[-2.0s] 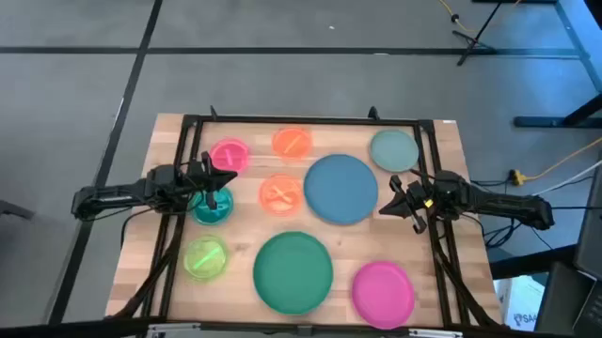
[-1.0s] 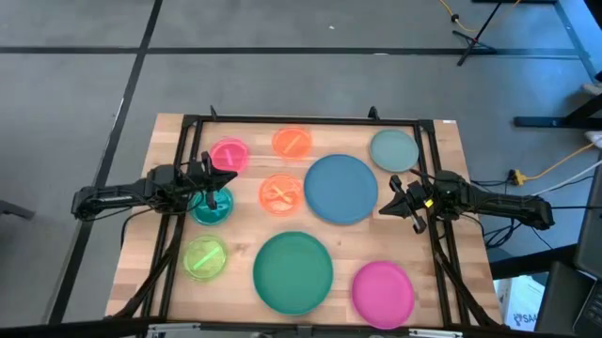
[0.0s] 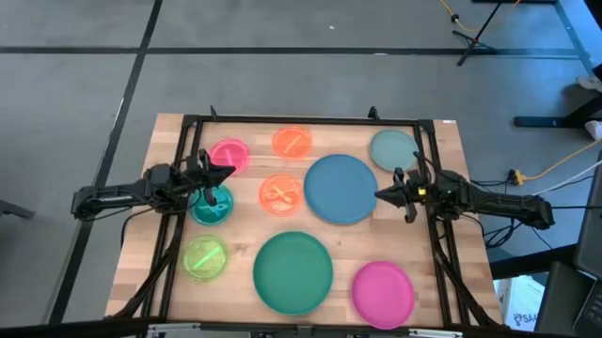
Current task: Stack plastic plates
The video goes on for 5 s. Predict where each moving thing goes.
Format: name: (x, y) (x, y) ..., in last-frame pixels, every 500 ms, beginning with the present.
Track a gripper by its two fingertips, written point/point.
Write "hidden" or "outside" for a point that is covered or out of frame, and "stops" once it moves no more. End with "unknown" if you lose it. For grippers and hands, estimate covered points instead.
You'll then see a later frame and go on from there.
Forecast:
large green plate: (293, 272) (293, 272) (293, 272) (293, 272) (293, 272) (295, 270) (298, 267) (300, 265) (301, 262) (307, 250) (324, 220)
robot's left gripper: (236, 169)/(236, 170) (245, 192)/(245, 192) (247, 207)/(247, 207) (251, 218)/(251, 218) (262, 237)/(262, 237) stops
robot's right gripper: (375, 195)/(375, 195) (357, 204)/(357, 204) (330, 232)/(330, 232) (318, 247)/(318, 235) (314, 246)/(317, 234) (316, 245)/(320, 233) (315, 242)/(320, 232) (315, 235)/(317, 232) (314, 231)/(314, 230) (316, 217)/(316, 217) (340, 186)/(340, 186)

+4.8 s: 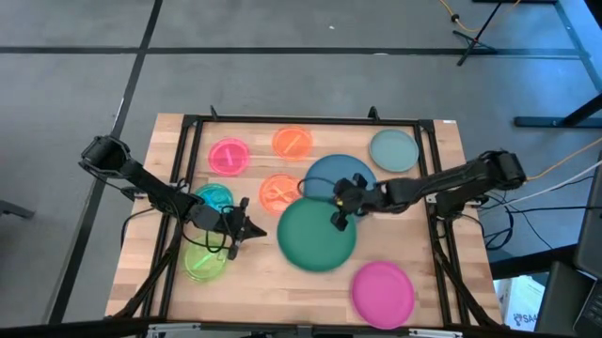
large green plate: (316, 234) (336, 200) (339, 189) stops
magenta plate: (383, 295) (383, 295) (383, 295) (383, 295) (383, 295) (383, 295) (383, 295) (382, 294) (374, 285) (356, 263) (347, 232)
robot's right gripper: (330, 200)/(330, 199) (352, 170)/(352, 170) (360, 156)/(360, 156) (357, 164)/(361, 160) (355, 202)/(357, 195) (371, 258)/(372, 249) (376, 268)/(378, 255) (379, 265)/(380, 258) (374, 257)/(374, 256) (364, 236)/(364, 236) (351, 196)/(351, 196)

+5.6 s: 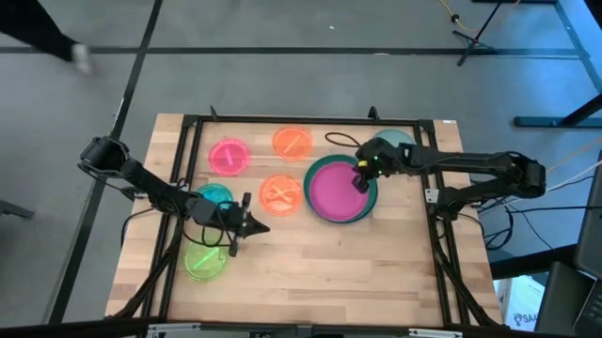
small grey-teal plate: (394, 150) (394, 150) (394, 150) (394, 150) (394, 150) (394, 150) (393, 149) (385, 142) (359, 161) (341, 178) (339, 182)
robot's left gripper: (270, 230)/(270, 230) (273, 219)/(273, 219) (276, 209)/(276, 209) (276, 208)/(276, 208) (276, 206)/(276, 206) (277, 205)/(277, 205) (277, 205)/(277, 205) (277, 206)/(277, 206) stops
robot's right gripper: (354, 170)/(354, 170) (356, 169)/(356, 169) (352, 166)/(352, 166) (352, 167)/(356, 162) (375, 157)/(382, 151) (378, 165)/(383, 161) (378, 166)/(381, 163) (375, 161)/(376, 161) (346, 187)/(346, 187) (342, 202)/(342, 202) (338, 212)/(339, 204)

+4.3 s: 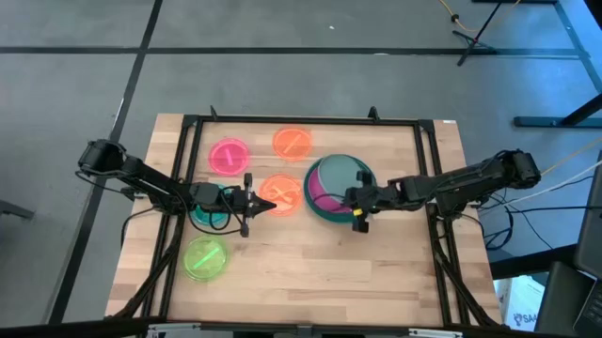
translucent orange plate: (280, 194) (280, 194) (280, 194) (280, 194) (281, 194) (279, 192) (281, 196) (285, 202) (287, 206) (297, 203) (318, 188)
robot's left gripper: (277, 206)/(277, 206) (277, 206)/(277, 206) (275, 212)/(274, 220) (272, 213)/(271, 221) (278, 206)/(278, 214) (276, 208)/(276, 208) (278, 212)/(278, 213) (280, 224)/(280, 225) (281, 227)/(281, 228) (281, 225)/(280, 227) (276, 217)/(276, 226)
robot's right gripper: (342, 202)/(342, 202) (340, 209)/(340, 205) (328, 217)/(329, 207) (317, 225)/(317, 215) (315, 226)/(316, 216) (313, 224)/(313, 214) (310, 220)/(312, 207) (303, 223)/(302, 212) (300, 224)/(299, 216) (300, 218)/(300, 218) (319, 198)/(319, 198)

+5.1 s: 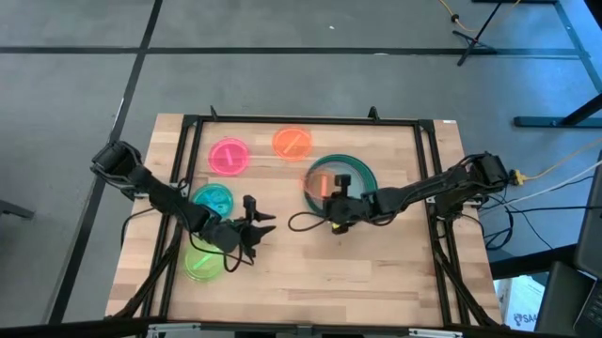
translucent orange plate: (322, 185) (332, 185) stops
translucent orange plate: (292, 143) (292, 143) (292, 143) (292, 143) (292, 143) (291, 142) (288, 141) (299, 155) (325, 180) (335, 183) (336, 182)
robot's left gripper: (276, 218)/(276, 226) (279, 215)/(279, 223) (280, 208)/(281, 217) (281, 180)/(282, 188) (286, 162)/(286, 169) (287, 159)/(287, 166) (286, 160)/(286, 162) (298, 165)/(298, 165) (316, 198)/(316, 198) (330, 199)/(330, 199) (326, 195)/(325, 202)
robot's right gripper: (324, 198)/(324, 198) (334, 201)/(334, 200) (336, 208)/(337, 199) (338, 218)/(339, 208) stops

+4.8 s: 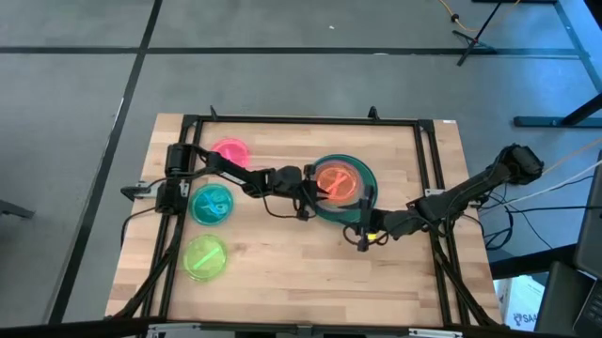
translucent pink plate: (229, 157) (229, 157) (229, 157) (229, 155) (230, 154) (259, 156) (309, 173) (330, 181) stops
robot's left gripper: (328, 194)/(328, 197) (318, 190)/(316, 198) (276, 180)/(278, 187) (242, 172)/(246, 178) (237, 167)/(239, 171) (261, 171)/(261, 171) (306, 188)/(306, 188) (330, 202)/(329, 202) (325, 197)/(325, 203) (310, 193)/(310, 200) (265, 215)/(265, 223)

